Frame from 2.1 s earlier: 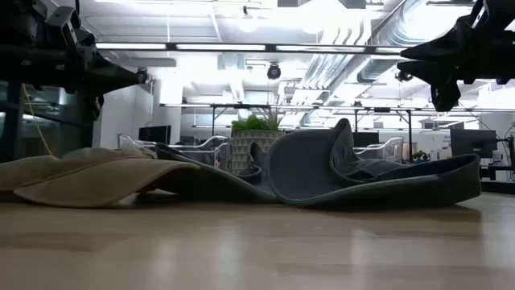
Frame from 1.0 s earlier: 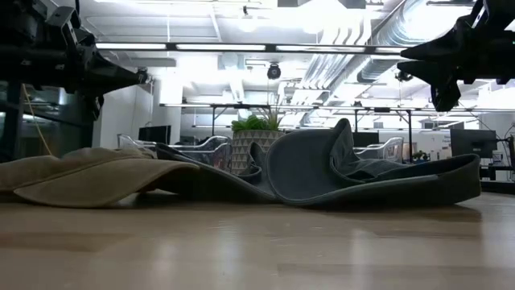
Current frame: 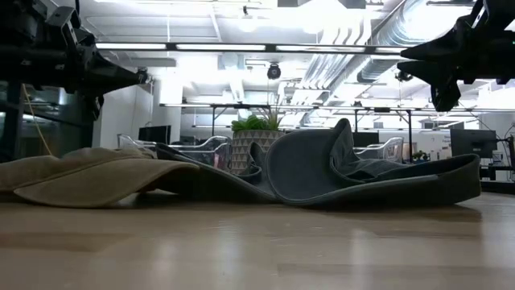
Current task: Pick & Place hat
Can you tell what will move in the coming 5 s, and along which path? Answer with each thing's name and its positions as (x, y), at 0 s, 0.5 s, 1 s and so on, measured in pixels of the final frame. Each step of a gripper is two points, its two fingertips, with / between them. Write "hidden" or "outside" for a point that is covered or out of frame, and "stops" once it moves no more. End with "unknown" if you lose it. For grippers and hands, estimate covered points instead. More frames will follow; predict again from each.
robot's left gripper: (140, 85)/(140, 85) (140, 85)/(140, 85) (140, 85)/(140, 85) (140, 85)/(140, 85) (139, 78)/(139, 78) (125, 65)/(125, 65) (129, 67)/(129, 67) (130, 74)/(131, 62) (113, 70)/(116, 46) (81, 107)/(96, 92) (90, 137)/(105, 127)

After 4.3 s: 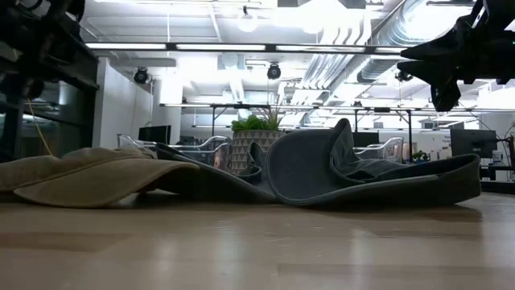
tan baseball cap: (90, 177) (90, 177) (90, 177) (90, 177) (90, 177) (90, 177) (90, 177) (91, 176) (92, 174) (92, 169) (88, 156)
robot's left gripper: (87, 89)/(98, 71) (72, 129)/(90, 118) (113, 149)/(127, 140) (127, 156)/(137, 149) (127, 154)/(132, 145) (120, 160)/(123, 151) (122, 173)/(124, 163) (126, 172)/(128, 161) (127, 162)/(127, 162) (125, 139)/(125, 139) (127, 107)/(127, 107)

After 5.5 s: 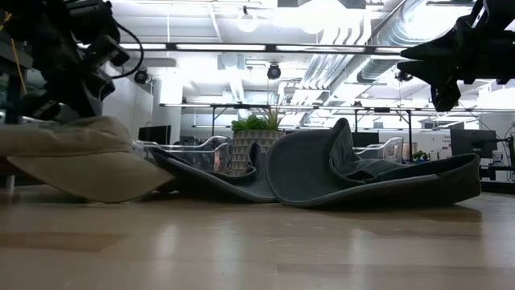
tan baseball cap: (80, 159) (79, 157) (87, 121) (89, 116) (119, 116) (116, 112) (123, 109) (141, 106) (151, 92) (159, 77) (167, 61)
robot's left gripper: (98, 124)/(98, 124) (105, 119)/(105, 119) (128, 61)/(128, 61) (125, 52)/(125, 52) (132, 52)/(132, 52) (137, 53)/(137, 53) (145, 50)/(145, 50) (153, 47)/(153, 47) (164, 38)/(164, 38) (172, 25)/(172, 25) (176, 12)/(176, 12)
robot's right gripper: (400, 56)/(397, 66) (400, 56)/(397, 66) (400, 56)/(397, 66) (400, 56)/(397, 66) (398, 58)/(396, 68) (397, 61)/(394, 73) (358, 50)/(358, 58) (270, 29)/(275, 36) (190, 18)/(208, 29) (157, 3)/(183, 9) (157, 19)/(183, 22)

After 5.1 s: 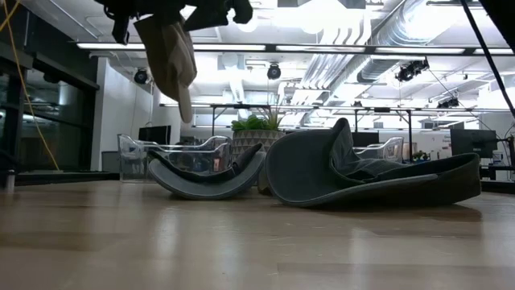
tan baseball cap: (168, 58) (170, 56) (173, 55) (175, 55) (177, 55) (201, 52) (225, 50) (253, 51) (288, 57) (323, 63) (346, 73)
robot's left gripper: (177, 9)/(177, 9) (178, 5)/(178, 5) (178, 5)/(178, 5) (178, 1)/(178, 1) outside outside outside outside outside outside outside
robot's right gripper: (160, 23)/(186, 26) (169, 39)/(192, 41) (184, 37)/(194, 36) (191, 38)/(191, 38) (193, 30)/(193, 30) (194, 33)/(194, 33) (215, 16)/(215, 16) (271, 1)/(271, 1) (317, 5)/(317, 6) (329, 25)/(329, 25) (335, 41)/(335, 41)

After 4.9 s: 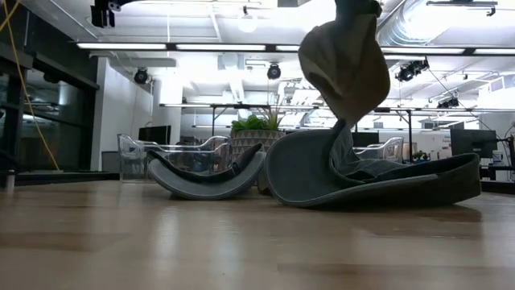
tan baseball cap: (345, 69) (351, 87) (349, 113) (348, 132) (347, 137) (345, 137) (336, 130) (338, 125) (354, 133) (362, 137) (362, 138)
robot's right gripper: (334, 38)/(334, 38) (339, 57)/(339, 57) (338, 87)/(338, 87) (336, 116)/(336, 116) (333, 124)/(333, 124) (328, 124)/(328, 124) (327, 99)/(327, 99) (330, 94)/(330, 94) (347, 120)/(347, 120) (346, 130)/(346, 130) (349, 121)/(349, 121)

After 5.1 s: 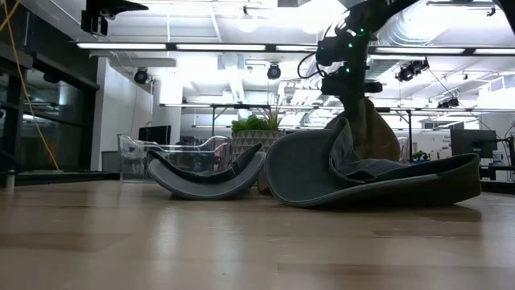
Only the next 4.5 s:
robot's right gripper: (350, 123)/(350, 123) (341, 123)/(342, 123) (337, 122)/(345, 123) (345, 113)/(353, 113) (359, 118)/(368, 117) (368, 117)/(369, 117) (359, 115)/(359, 115) (345, 102)/(345, 102) (348, 109)/(348, 109) (351, 123)/(351, 123)

